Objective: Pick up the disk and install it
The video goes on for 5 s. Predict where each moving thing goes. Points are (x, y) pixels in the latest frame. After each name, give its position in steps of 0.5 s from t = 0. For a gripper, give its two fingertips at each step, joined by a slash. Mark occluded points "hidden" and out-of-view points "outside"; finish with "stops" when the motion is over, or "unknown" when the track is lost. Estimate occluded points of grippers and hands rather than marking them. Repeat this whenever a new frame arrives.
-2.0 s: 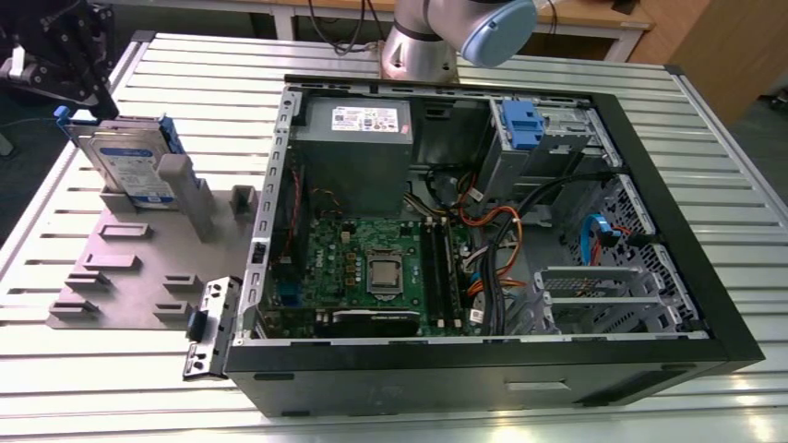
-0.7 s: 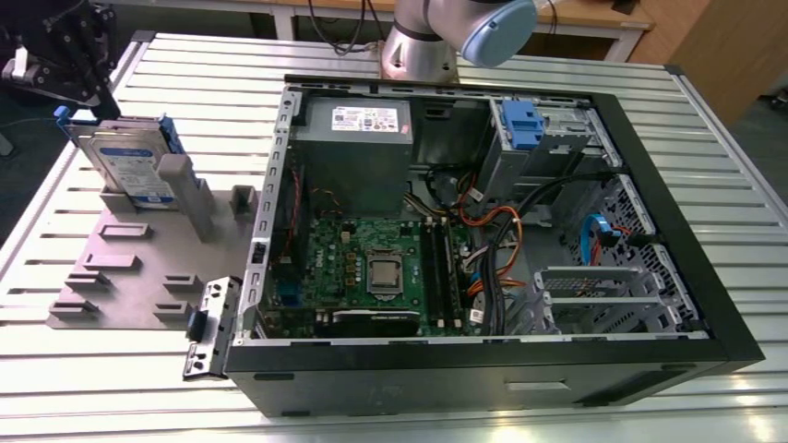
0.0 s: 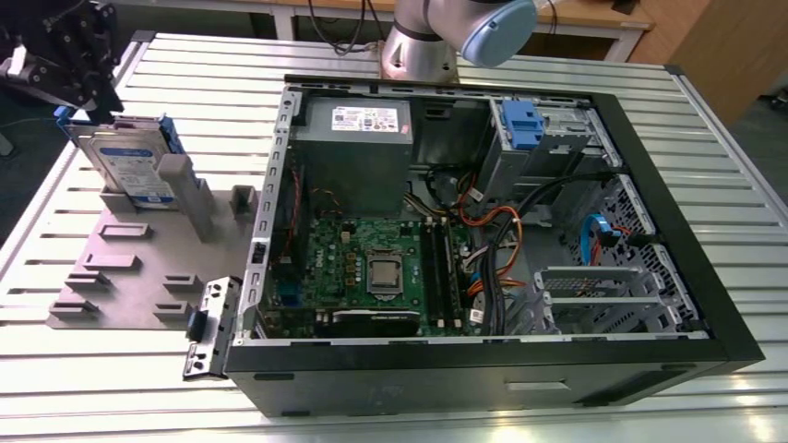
gripper: (116, 121)/(110, 129) (120, 115)/(105, 134) (123, 110)/(101, 137) (126, 112)/(102, 141) (129, 118)/(106, 148) (132, 124)/(110, 153) (133, 127)/(113, 157) stops

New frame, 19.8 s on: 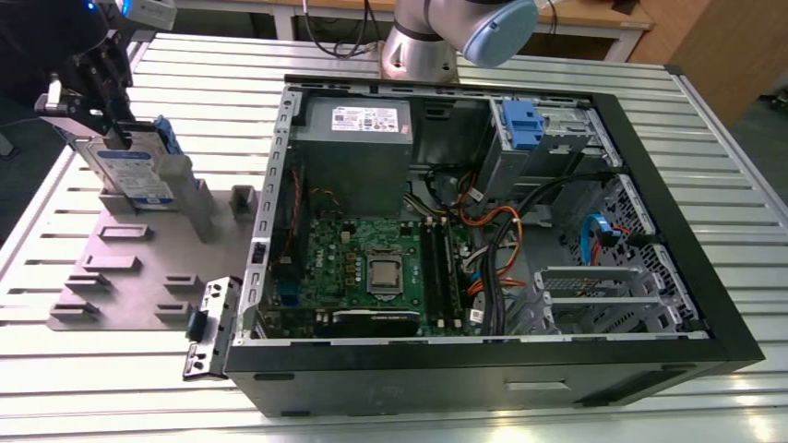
hard disk in blue caddy: (128, 164) (128, 163) (128, 163) (128, 163) (128, 163) (128, 162) (128, 162) (126, 159) (122, 153) (115, 142) (109, 130)
gripper: (132, 139)/(125, 155) (132, 140)/(125, 155) (132, 140)/(125, 156) (132, 139)/(124, 154) (131, 138)/(124, 154) (131, 138)/(124, 154) (131, 138)/(124, 154) (129, 135)/(122, 151) (126, 129)/(118, 144) (119, 117)/(111, 133) (110, 101)/(101, 117)

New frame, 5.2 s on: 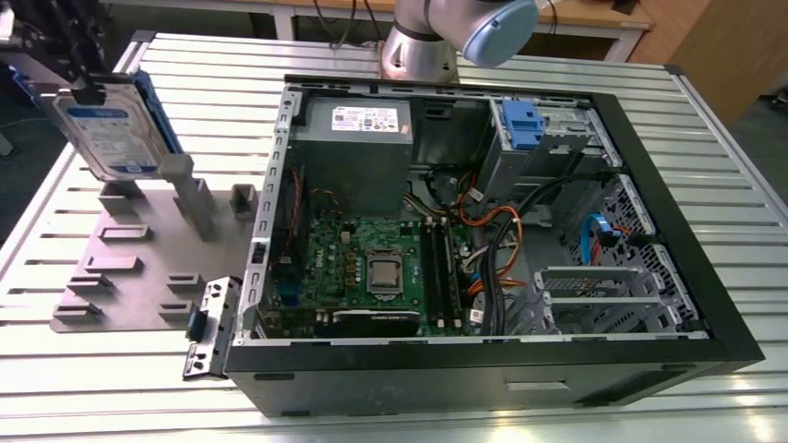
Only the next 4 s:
hard disk in blue caddy: (106, 126) (100, 110) (93, 94) (89, 85) (89, 84) (89, 84) (87, 81) (83, 74) (75, 59)
gripper: (106, 94)/(97, 110) (95, 75)/(85, 91) (83, 54)/(73, 70) (78, 45)/(67, 60) (77, 45)/(66, 60) (77, 45)/(66, 60) (77, 45)/(66, 60) (71, 34)/(60, 50) (60, 15)/(48, 30)

